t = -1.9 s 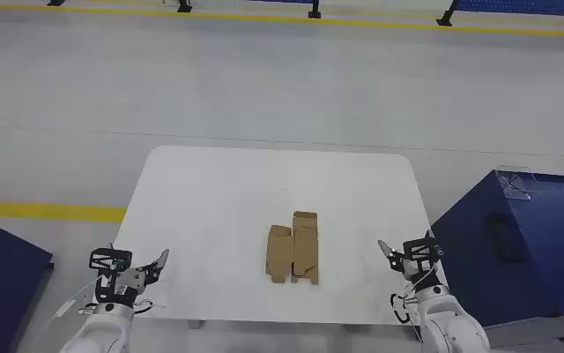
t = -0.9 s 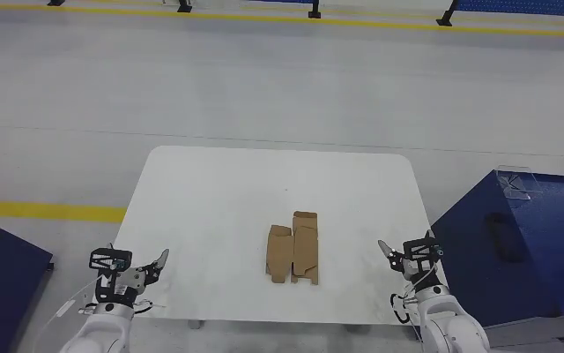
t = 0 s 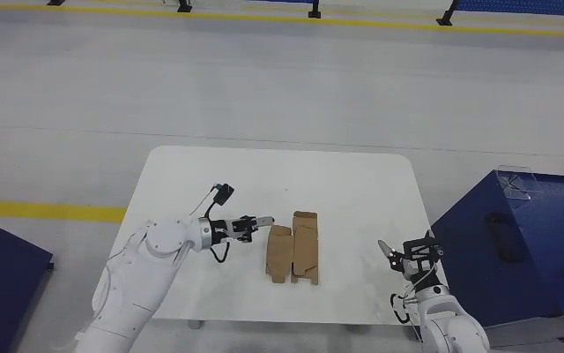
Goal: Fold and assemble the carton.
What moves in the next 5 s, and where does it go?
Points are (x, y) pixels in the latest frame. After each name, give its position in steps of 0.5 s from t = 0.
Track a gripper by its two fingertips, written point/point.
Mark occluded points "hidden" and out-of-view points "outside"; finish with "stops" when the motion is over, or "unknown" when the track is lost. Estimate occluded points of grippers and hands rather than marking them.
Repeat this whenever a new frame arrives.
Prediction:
brown cardboard carton: (293, 250) (293, 250) (294, 250) (295, 244) (276, 241) (270, 254) (263, 267) (273, 272) (290, 267) (288, 267) (289, 263)
robot's left gripper: (254, 232)/(274, 219) (263, 246)/(278, 236) (274, 252)/(284, 246) (282, 236)/(282, 236) (256, 252)/(256, 252) (256, 254)/(256, 254) (239, 266)/(239, 266) (247, 276)/(247, 276) (268, 266)/(268, 266) (267, 263)/(266, 263) (206, 242)/(192, 232)
robot's right gripper: (376, 242)/(428, 232) (376, 242)/(428, 232) (376, 242)/(428, 232) (376, 242)/(428, 232) (376, 242)/(428, 232) (376, 242)/(428, 232) (350, 250)/(374, 240) (317, 262)/(316, 261) (316, 265)/(312, 265) (301, 258)/(300, 258) (301, 256)/(301, 256)

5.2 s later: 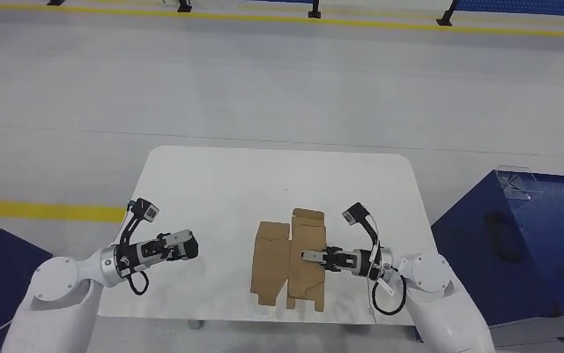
brown cardboard carton: (289, 261) (305, 217) (329, 245) (348, 243) (331, 205) (289, 225) (295, 219) (300, 213) (300, 213) (379, 168) (404, 160)
robot's right gripper: (301, 254)/(301, 254) (323, 219)/(323, 218) (307, 236)/(307, 236) (365, 221)/(365, 222) (324, 202)/(324, 203) (307, 207)/(306, 207) (316, 227)/(316, 226) (316, 227)/(316, 226) (316, 227)/(316, 226) (367, 179)/(368, 178) (354, 218)/(355, 218)

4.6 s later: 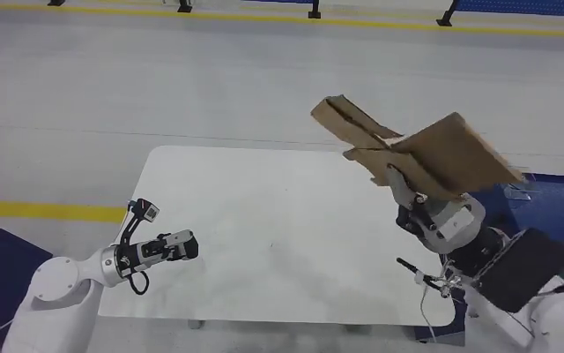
brown cardboard carton: (407, 152) (403, 163) (400, 174) (374, 189) (283, 215) (310, 205) (430, 133) (406, 136) (366, 165) (326, 193) (299, 217)
robot's right gripper: (385, 164)/(387, 163) (333, 237)/(334, 237) (367, 213)/(369, 213) (368, 195)/(367, 194) (301, 229)/(300, 228) (344, 189)/(343, 189) (408, 157)/(408, 158) (424, 141)/(424, 142) (359, 181)/(358, 182) (323, 195)/(323, 196) (313, 203)/(313, 204)

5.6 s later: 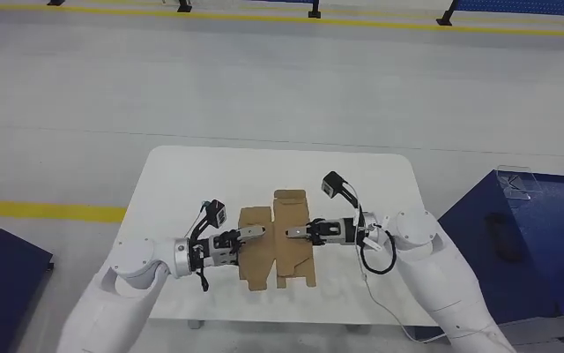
brown cardboard carton: (277, 241) (280, 250) (283, 259) (282, 255) (278, 248) (284, 228) (285, 225) (285, 226) (285, 228) (292, 234) (300, 238)
robot's left gripper: (260, 257)/(262, 227) (274, 248)/(275, 239) (276, 255)/(276, 255) (276, 257)/(276, 257) (272, 258)/(270, 250) (243, 234)/(224, 222) (234, 224)/(213, 225) (248, 225)/(277, 264) (245, 220)/(277, 254) (274, 240)/(303, 288) (296, 255)/(324, 312)
robot's right gripper: (285, 233)/(285, 233) (287, 236)/(287, 236) (324, 187)/(311, 227) (304, 200)/(299, 223) (299, 216)/(298, 217) (306, 200)/(306, 201) (305, 206)/(305, 206) (302, 212)/(302, 212) (303, 210)/(303, 210) (304, 208)/(304, 209) (294, 223)/(294, 223)

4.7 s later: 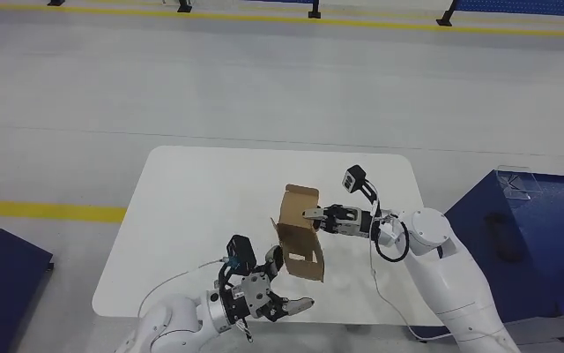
brown cardboard carton: (299, 238) (301, 238) (301, 238) (301, 238) (295, 234) (287, 227) (306, 221) (321, 219) (313, 228) (307, 234) (307, 232)
robot's left gripper: (286, 251)/(313, 306) (296, 254)/(323, 310) (296, 254)/(323, 310) (296, 254)/(323, 310) (266, 239)/(298, 300) (246, 225)/(284, 288) (188, 214)/(259, 243) (229, 224)/(293, 255) (240, 220)/(302, 251) (257, 217)/(299, 240) (280, 226)/(281, 226)
robot's right gripper: (302, 213)/(302, 213) (294, 222)/(294, 222) (294, 222)/(294, 222) (294, 222)/(294, 222) (301, 204)/(301, 205) (305, 198)/(304, 199) (332, 182)/(332, 183) (325, 188)/(324, 189) (313, 198)/(313, 199) (307, 203)/(307, 203) (307, 203)/(307, 203)

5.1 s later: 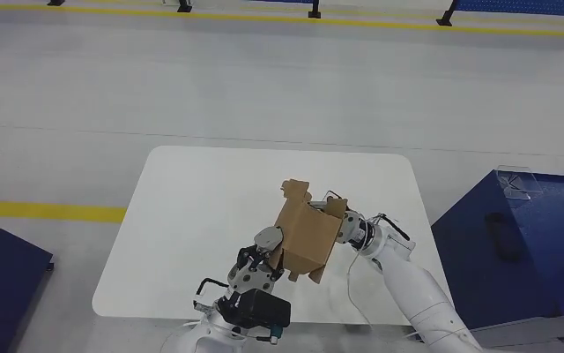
brown cardboard carton: (308, 232) (294, 228) (300, 238) (308, 245) (316, 252) (321, 255) (321, 253) (324, 240) (326, 240) (329, 243) (331, 246)
robot's left gripper: (280, 226)/(281, 226) (269, 222)/(270, 222) (282, 227)/(282, 228) (281, 231)/(281, 231) (294, 256)/(294, 256) (303, 261)/(303, 261) (302, 263)/(303, 262) (262, 249)/(268, 231) (251, 248)/(262, 242) (262, 255)/(283, 248) (262, 252)/(285, 242)
robot's right gripper: (307, 202)/(307, 203) (362, 171)/(326, 218) (397, 169)/(347, 219) (425, 163)/(363, 207) (413, 200)/(355, 235) (382, 220)/(334, 255) (333, 239)/(330, 242) (335, 231)/(335, 232) (346, 233)/(345, 233) (349, 242)/(348, 242) (348, 239)/(347, 240)

